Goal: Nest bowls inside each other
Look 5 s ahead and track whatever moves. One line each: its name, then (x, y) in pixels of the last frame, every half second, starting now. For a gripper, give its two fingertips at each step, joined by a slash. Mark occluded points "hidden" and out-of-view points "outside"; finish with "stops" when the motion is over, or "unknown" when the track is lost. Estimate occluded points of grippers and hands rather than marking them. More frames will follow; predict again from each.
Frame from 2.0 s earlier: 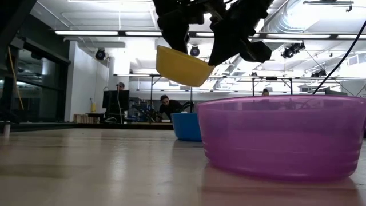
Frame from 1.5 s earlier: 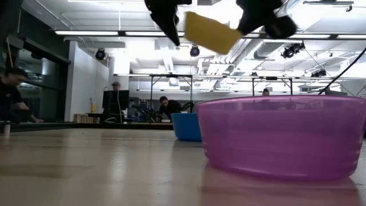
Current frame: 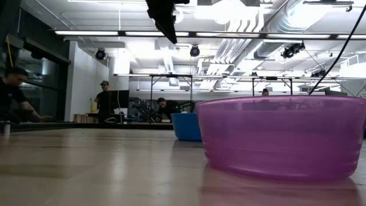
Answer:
robot's left gripper: (176, 43)/(175, 40) (180, 41)/(179, 37) (180, 40)/(179, 35) (181, 33)/(180, 27) (182, 29)/(180, 22) (182, 29)/(180, 22) (182, 29)/(180, 22) (181, 29)/(179, 22) (174, 35)/(172, 28) (161, 68)/(156, 64) (172, 90)/(165, 89)
robot's right gripper: outside outside outside outside outside outside outside outside (342, 63)/(337, 68) (295, 69)/(293, 71) (293, 72)/(295, 73)

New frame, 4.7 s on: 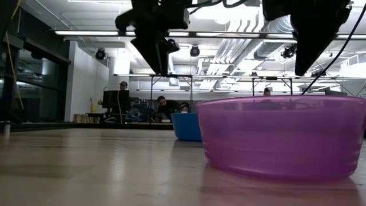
blue bowl: (195, 127) (195, 127) (195, 127) (195, 127) (192, 127) (190, 127) (188, 126) (192, 117) (199, 97) (202, 75) (202, 70)
robot's left gripper: (165, 76)/(158, 74) (169, 100)/(162, 100) (167, 101)/(155, 103) (173, 110)/(161, 114) (175, 117)/(163, 122) (171, 118)/(166, 120) (169, 119)/(168, 119) (167, 118)/(167, 118) (170, 90)/(170, 90) (162, 67)/(162, 67) (162, 63)/(162, 63)
robot's right gripper: (297, 73)/(298, 74) (296, 71)/(298, 72) (304, 64)/(309, 67) (296, 50)/(301, 57) (293, 46)/(299, 54) (292, 44)/(298, 53) (291, 44)/(296, 53) (290, 51)/(297, 58) (290, 52)/(298, 59) (284, 54)/(294, 61) (252, 40)/(261, 50)

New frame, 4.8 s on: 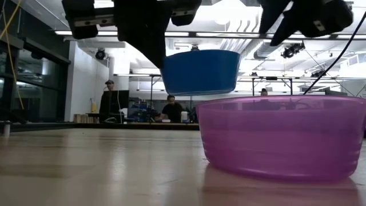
blue bowl: (201, 73) (203, 67) (205, 65) (204, 65) (204, 60) (196, 64) (187, 65) (178, 62) (168, 60) (171, 62) (171, 59)
robot's left gripper: (162, 66)/(162, 66) (160, 61)/(160, 61) (161, 61)/(161, 61) (160, 60)/(160, 60) (156, 57)/(156, 57) (145, 61)/(145, 61) (137, 55)/(137, 55) (125, 50)/(125, 50) (119, 48)/(119, 48) (123, 53)/(123, 53) (124, 51)/(124, 51)
robot's right gripper: (261, 36)/(270, 46) (240, 39)/(248, 47) (234, 33)/(239, 39) (229, 34)/(238, 47) (222, 43)/(232, 55) (219, 44)/(230, 57) (213, 41)/(224, 55) (209, 40)/(219, 53) (212, 41)/(223, 54) (226, 46)/(235, 59) (223, 40)/(232, 55)

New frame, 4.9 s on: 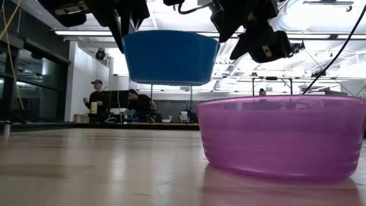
blue bowl: (170, 58) (172, 62) (169, 52) (167, 43) (170, 34) (168, 31) (167, 55) (174, 80) (177, 85) (182, 76) (188, 69)
robot's left gripper: (123, 51)/(123, 51) (125, 53)/(125, 53) (128, 53)/(128, 53) (123, 48)/(123, 48) (110, 36)/(110, 36) (117, 28)/(117, 28) (117, 37)/(117, 37) (147, 69)/(147, 69) (153, 71)/(153, 71) (160, 63)/(160, 63) (165, 57)/(165, 57)
robot's right gripper: (222, 42)/(231, 56) (221, 48)/(229, 61) (220, 47)/(227, 60) (221, 45)/(228, 59) (213, 45)/(221, 58) (211, 44)/(220, 57) (221, 62)/(229, 73) (216, 61)/(225, 71) (207, 57)/(216, 68) (213, 62)/(222, 72) (212, 65)/(221, 74)

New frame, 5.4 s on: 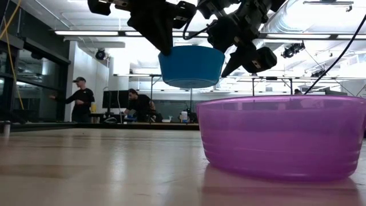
blue bowl: (191, 66) (193, 63) (194, 60) (196, 56) (199, 49) (209, 48) (250, 34) (291, 21) (316, 13) hidden hidden
robot's left gripper: (169, 54)/(169, 54) (166, 52)/(166, 52) (167, 52)/(166, 52) (173, 47)/(167, 46) (182, 35)/(172, 35) (183, 36)/(167, 37) (183, 30)/(166, 30) (169, 26)/(152, 24) (169, 25)/(153, 21) (177, 17)/(160, 12) (180, 15)/(164, 9)
robot's right gripper: (213, 66)/(222, 75) (216, 68)/(221, 73) (218, 71)/(218, 71) (219, 67)/(219, 68) (219, 68)/(219, 68) (226, 72)/(226, 72) (240, 83)/(240, 83) (274, 55)/(274, 55) (359, 17)/(359, 17) outside outside

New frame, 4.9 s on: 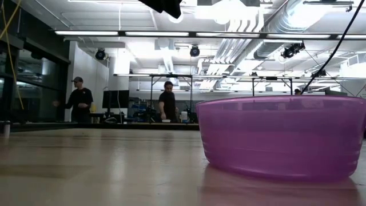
robot's left gripper: (178, 16)/(162, 11) (182, 13)/(167, 7) (183, 12)/(168, 6) (184, 12)/(168, 6) (183, 12)/(168, 7) (167, 18)/(150, 10) (135, 46)/(111, 38) (115, 50)/(87, 42) (107, 48)/(80, 39) (99, 52)/(72, 44) (98, 54)/(70, 45)
robot's right gripper: outside outside outside outside outside outside (322, 81)/(323, 86) (288, 86)/(289, 89) (253, 74)/(254, 78) (258, 91)/(259, 94) (275, 89)/(276, 92)

